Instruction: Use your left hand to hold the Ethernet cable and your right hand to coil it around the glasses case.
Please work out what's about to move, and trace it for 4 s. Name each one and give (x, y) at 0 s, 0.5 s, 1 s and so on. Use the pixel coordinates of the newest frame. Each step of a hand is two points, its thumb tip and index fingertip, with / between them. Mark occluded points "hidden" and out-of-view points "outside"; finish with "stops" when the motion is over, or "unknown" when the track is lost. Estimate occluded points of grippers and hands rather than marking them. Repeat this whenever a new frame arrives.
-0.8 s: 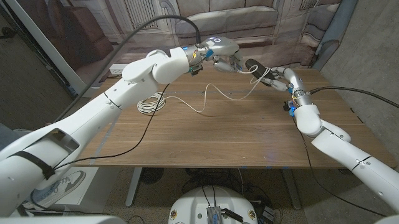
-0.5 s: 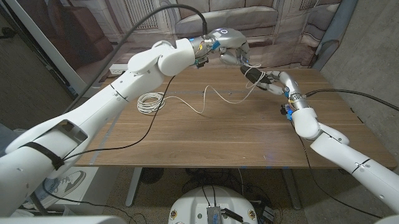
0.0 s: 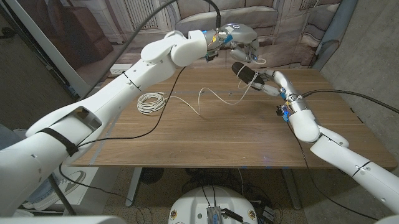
black glasses case: (247, 76) (244, 74) (241, 72) (240, 72) (239, 72) (242, 74) stops
left hand: (251, 61)/(256, 60) (248, 58)/(253, 58) (245, 56)/(251, 57) (243, 57)/(249, 58) (241, 57)/(247, 58) (237, 61)/(243, 61) (234, 64)/(239, 63) (233, 63)/(238, 62) (235, 60)/(240, 60)
right hand: (252, 85)/(256, 71) (248, 82)/(252, 69) (245, 81)/(250, 68) (245, 80)/(249, 68) (245, 80)/(247, 67) (250, 76)/(249, 66) (253, 73)/(250, 65) stops

